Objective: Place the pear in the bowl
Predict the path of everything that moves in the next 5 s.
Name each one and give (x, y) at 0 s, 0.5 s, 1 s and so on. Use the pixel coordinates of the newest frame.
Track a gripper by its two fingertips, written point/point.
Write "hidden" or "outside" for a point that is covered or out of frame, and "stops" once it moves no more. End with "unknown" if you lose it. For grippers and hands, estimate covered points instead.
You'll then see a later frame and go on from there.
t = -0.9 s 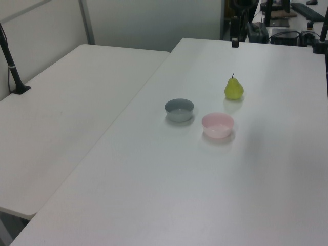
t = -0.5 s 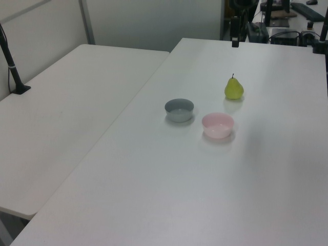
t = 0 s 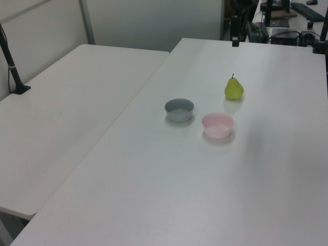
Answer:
green pear: (234, 89) (234, 89) (234, 89) (234, 89) (234, 89) (234, 89) (236, 79) (237, 62) (233, 51) (227, 68) (226, 87)
gripper: (242, 36)/(236, 47) (247, 29)/(242, 40) (247, 36)/(244, 46) (243, 65)/(240, 76) (237, 80)/(234, 91) (236, 84)/(233, 94) (236, 85)/(234, 93) (239, 59)/(237, 67) (237, 42)/(235, 49) (227, 65)/(225, 74) (227, 81)/(226, 91)

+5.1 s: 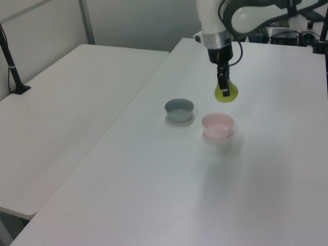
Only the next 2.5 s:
green pear: (226, 91) (218, 107) (218, 114) (218, 117) (218, 121) (218, 122)
gripper: (227, 86)/(226, 96) (219, 102)/(219, 112) (220, 109)/(219, 120) (219, 108)/(218, 122) (218, 107)/(218, 121) (226, 68)/(223, 81)

